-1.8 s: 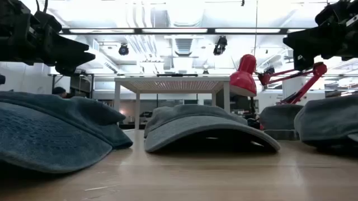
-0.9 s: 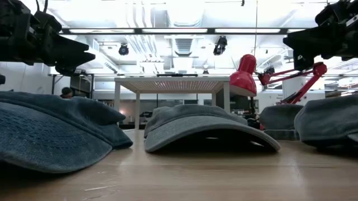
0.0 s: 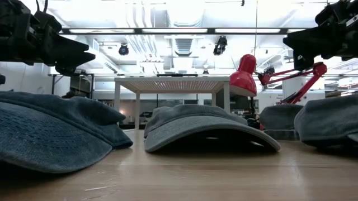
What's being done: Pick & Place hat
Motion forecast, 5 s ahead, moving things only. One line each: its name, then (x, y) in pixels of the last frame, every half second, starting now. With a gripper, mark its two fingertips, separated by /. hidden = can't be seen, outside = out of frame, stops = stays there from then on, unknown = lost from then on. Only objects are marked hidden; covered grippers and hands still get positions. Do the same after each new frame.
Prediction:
robot's left gripper: (93, 57)/(87, 49) (93, 57)/(87, 49) (93, 56)/(88, 47) (93, 20)/(85, 3) (95, 15)/outside (103, 36)/(107, 21) (85, 48)/(96, 39) (95, 51)/(107, 41) (85, 71)/(102, 66) (58, 74)/(78, 74) (53, 85)/(73, 87)

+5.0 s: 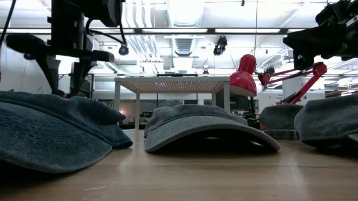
dark baseball cap: hidden hidden hidden hidden hidden hidden hidden (70, 41) (110, 23) (153, 11) (174, 20)
robot's left gripper: (53, 85)/(73, 87) (39, 91)/(60, 94) (37, 106)/(59, 107) (36, 134)/(58, 133) (48, 135)/(50, 135) (62, 115)/(62, 115) (49, 77)/(50, 77) (76, 34)/(76, 34) (112, 14)/(112, 14) (150, 1)/(150, 1) (180, 13)/(180, 13)

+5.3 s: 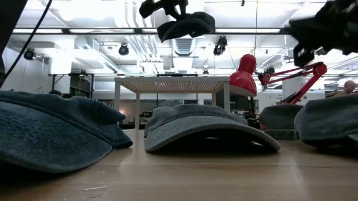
dark baseball cap: (186, 26) (189, 24) (192, 22) (193, 22) (196, 20) (202, 16) (197, 15) (197, 21) (199, 34) (198, 58) (198, 68)
robot's left gripper: (182, 18)/(182, 18) (182, 18)/(182, 18) (185, 14)/(185, 14) (183, 18)/(183, 18) (191, 10)/(191, 10) outside outside outside outside outside outside
robot's right gripper: (289, 22)/(285, 26) outside/(270, 1) outside (216, 4)/(210, 2) (208, 17)/(202, 12) (207, 17)/(203, 14) (205, 15)/(205, 15) (207, 21)/(207, 21) (208, 30)/(208, 30) (205, 56)/(205, 56) (204, 68)/(204, 68)

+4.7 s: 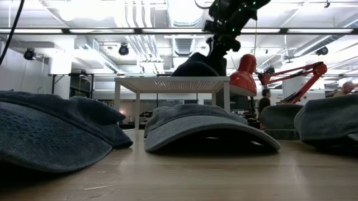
robot's left gripper: outside outside outside outside outside (126, 4)/outside (73, 22)/(79, 17) outside/(6, 18) outside outside outside
robot's right gripper: (204, 65)/(204, 65) (204, 68)/(204, 68) (208, 71)/(207, 70) (211, 68)/(208, 67) (215, 55)/(211, 53) (229, 35)/(225, 37) (245, 22)/(239, 27) (254, 25)/(247, 32) (256, 26)/(250, 34) (254, 22)/(249, 30) (257, 30)/(251, 38)

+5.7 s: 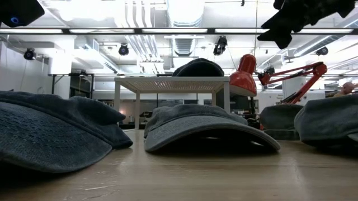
dark blue baseball cap: hidden hidden hidden hidden hidden hidden hidden hidden hidden (2, 47) (12, 25)
robot's right gripper: (261, 27)/(257, 37) (271, 6)/(260, 22) (267, 17)/(261, 29) (269, 30)/(265, 41) (273, 27)/(268, 39) stops

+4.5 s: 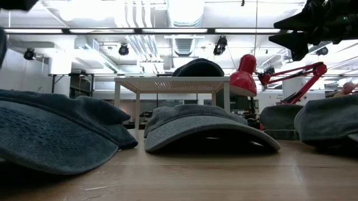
dark blue baseball cap: (2, 47) (12, 25) (46, 22) (88, 22) (114, 23) (140, 24) (158, 24) (159, 22) (159, 21) (160, 21) (162, 20)
robot's left gripper: outside outside outside outside outside (177, 0)/(177, 0) outside outside outside outside outside
robot's right gripper: (273, 27)/(268, 39) (273, 26)/(268, 38) (270, 31)/(266, 42) (266, 35)/(262, 46) (266, 36)/(262, 47) (268, 30)/(263, 42) (253, 2)/(247, 14) outside/(223, 8) outside/(205, 5) outside/(192, 5) outside

